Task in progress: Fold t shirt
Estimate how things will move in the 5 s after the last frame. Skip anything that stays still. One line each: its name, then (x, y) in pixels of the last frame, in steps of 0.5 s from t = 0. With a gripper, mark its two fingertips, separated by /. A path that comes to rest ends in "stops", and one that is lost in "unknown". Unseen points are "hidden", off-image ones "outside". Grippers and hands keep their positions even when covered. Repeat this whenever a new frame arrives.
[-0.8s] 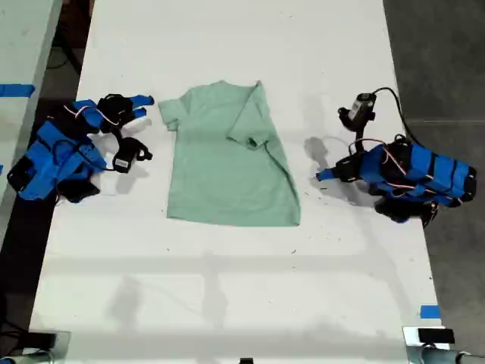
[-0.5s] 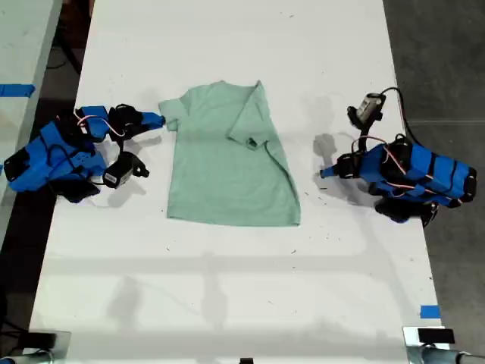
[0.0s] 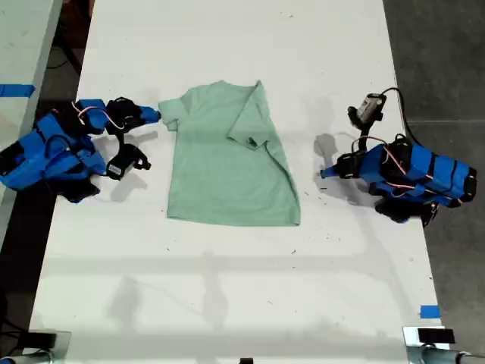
robot's left gripper: (160, 114)/(160, 114) (164, 107)/(180, 104) (164, 112)/(165, 112) (196, 101)/(197, 101) (206, 126)/(219, 126) (181, 120)/(183, 119) (168, 141)/(168, 140) (167, 143)/(169, 140) (169, 157)/(172, 156) stops

